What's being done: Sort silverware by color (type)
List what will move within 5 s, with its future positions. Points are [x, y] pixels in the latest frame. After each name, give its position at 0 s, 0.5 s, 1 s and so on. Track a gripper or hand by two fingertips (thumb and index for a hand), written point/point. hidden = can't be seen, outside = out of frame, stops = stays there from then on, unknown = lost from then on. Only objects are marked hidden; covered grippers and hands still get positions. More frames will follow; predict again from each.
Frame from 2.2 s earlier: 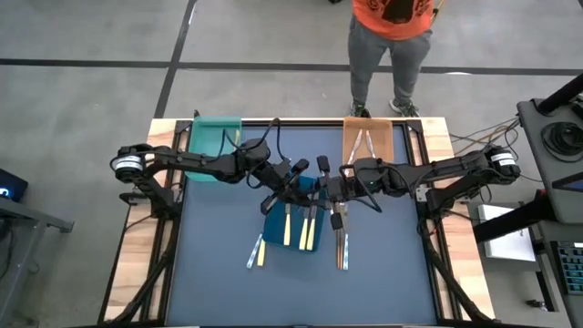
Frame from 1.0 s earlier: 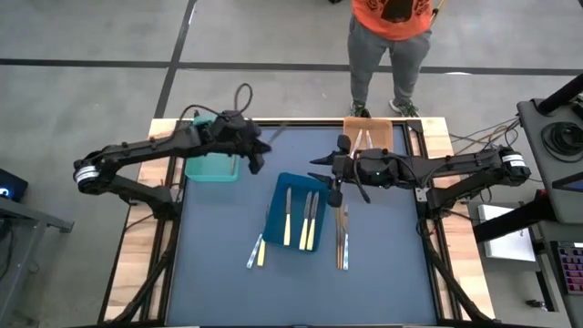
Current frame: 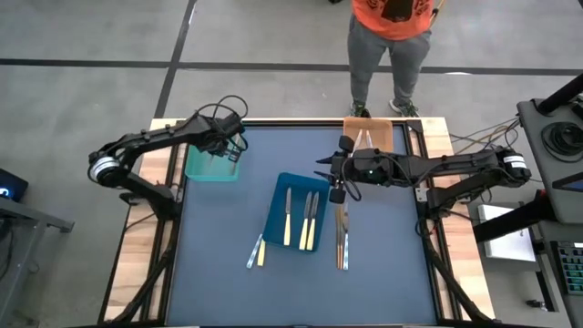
robot's left gripper: [217, 147]/[218, 148] [222, 147]/[223, 148] [225, 153]/[225, 153] [220, 148]/[220, 148] [219, 148]/[219, 148] [215, 146]/[217, 146] [216, 143]/[219, 143] [237, 138]/[240, 140] [254, 140]/[256, 143] [259, 139]/[260, 143] [258, 147]/[259, 151]
robot's right gripper: [314, 171]/[315, 163] [316, 166]/[317, 158] [316, 166]/[318, 158] [316, 165]/[318, 157] [316, 165]/[318, 157] [316, 165]/[318, 157] [316, 165]/[318, 157] [316, 165]/[318, 158] [327, 193]/[329, 191] [332, 221]/[335, 220] [352, 233]/[355, 232]

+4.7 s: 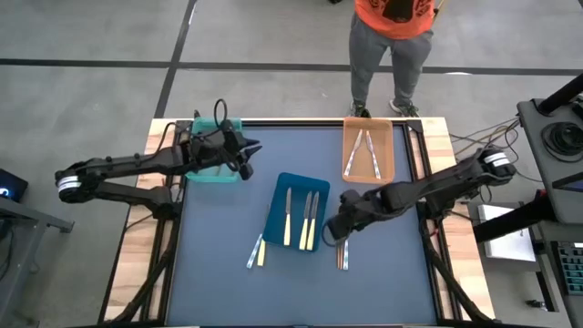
knife with blue-white handle: [346, 237] [346, 237] [346, 237] [346, 237] [353, 236] [358, 236] [358, 236] [358, 236] [358, 236] [358, 236] [355, 217]
hand on the right: outside outside outside outside outside outside outside [412, 6]/[413, 14] [415, 34]/[415, 43] [412, 48]/[412, 55] [414, 47]/[415, 55]
robot's left gripper: [259, 142]/[261, 146] [254, 147]/[256, 151] [247, 149]/[249, 152] [247, 148]/[248, 152] [247, 148]/[249, 151] [247, 139]/[248, 143] stops
robot's right gripper: [338, 228]/[341, 227] [348, 240]/[352, 238] [346, 243]/[354, 239] [345, 236]/[354, 232] [347, 237]/[355, 233] [357, 231]/[363, 227] [360, 224]/[366, 221] [360, 228]/[369, 225] [354, 235]/[363, 231] [356, 238]/[361, 235] [357, 237]/[358, 236]

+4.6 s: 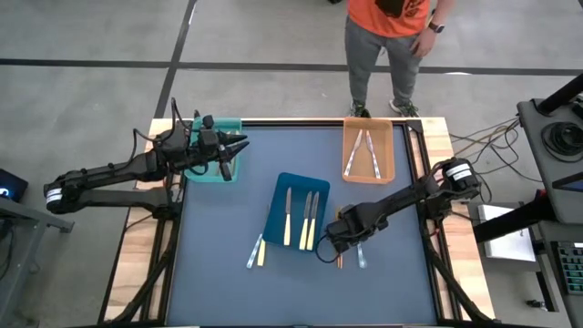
knife with blue-white handle: [358, 236] [354, 212] [350, 188] [346, 166] [344, 127] [356, 119] [362, 126] [366, 133] [371, 141] [378, 147] [380, 151]
hand on the right: [411, 49]/[412, 56] [415, 47]/[416, 54] [419, 44]/[419, 52] [421, 42]/[422, 50] [419, 43]/[420, 51] [422, 41]/[424, 48] [426, 40]/[429, 47] [431, 39]/[434, 47] [441, 39]/[443, 47] [463, 42]/[463, 50] [466, 42]/[467, 50]
robot's right gripper: [356, 238]/[359, 236] [359, 236]/[359, 235] [357, 206]/[357, 206] [346, 163]/[346, 163] [338, 131]/[339, 131] [357, 119]/[358, 118] [363, 144]/[364, 144] [372, 140]/[372, 140] [375, 145]/[375, 145] [380, 148]/[380, 148] [381, 149]/[381, 149]

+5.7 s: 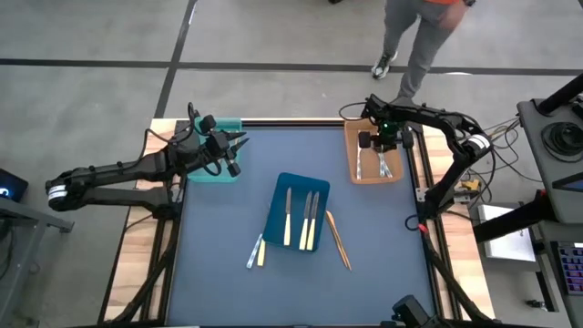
knife with blue-white handle: [380, 153] [375, 154] [375, 154] [374, 155] [372, 156] [370, 156] stops
hand on the right: [440, 19]/[441, 27] [435, 2]/[439, 8] outside outside outside outside outside outside outside outside outside
robot's right gripper: [380, 152]/[382, 152] [374, 146]/[379, 146] [371, 139]/[373, 139] [379, 143]/[379, 143] [376, 151]/[376, 151] [368, 150]/[368, 150] [372, 151]/[372, 151] [371, 155]/[374, 153] [370, 155]/[373, 153] stops

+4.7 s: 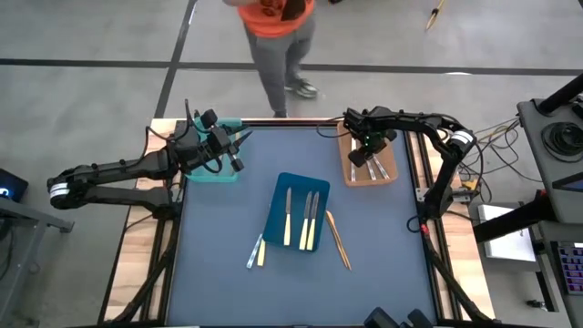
robot's right gripper: [370, 157]/[374, 154] [369, 160]/[374, 156] [370, 157]/[370, 157] [369, 153]/[369, 153] [371, 151]/[372, 151] [373, 150]/[373, 150] [372, 148]/[374, 148] [365, 147]/[368, 146] [357, 152]/[360, 152] [355, 155]/[357, 155] [357, 156]/[361, 157]

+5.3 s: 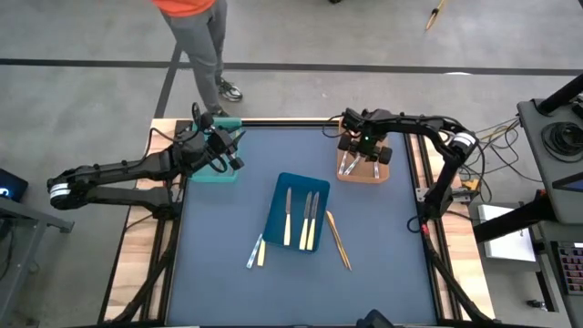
robot's left gripper: [242, 127]/[244, 130] [242, 127]/[244, 130] [242, 127]/[244, 130] [242, 127]/[244, 130] [242, 127]/[244, 130] [242, 127]/[244, 130] [242, 123]/[245, 127] [251, 141]/[253, 144] [256, 171]/[257, 173] [259, 208]/[260, 210] [258, 233]/[259, 234]
robot's right gripper: [356, 158]/[364, 161] [355, 158]/[361, 160] [357, 159]/[358, 159] [354, 154]/[354, 154] [358, 156]/[358, 156] [355, 155]/[360, 156] [351, 150]/[357, 150] [343, 137]/[347, 136] [336, 137]/[340, 134] [328, 149]/[331, 145] [321, 178]/[322, 174]

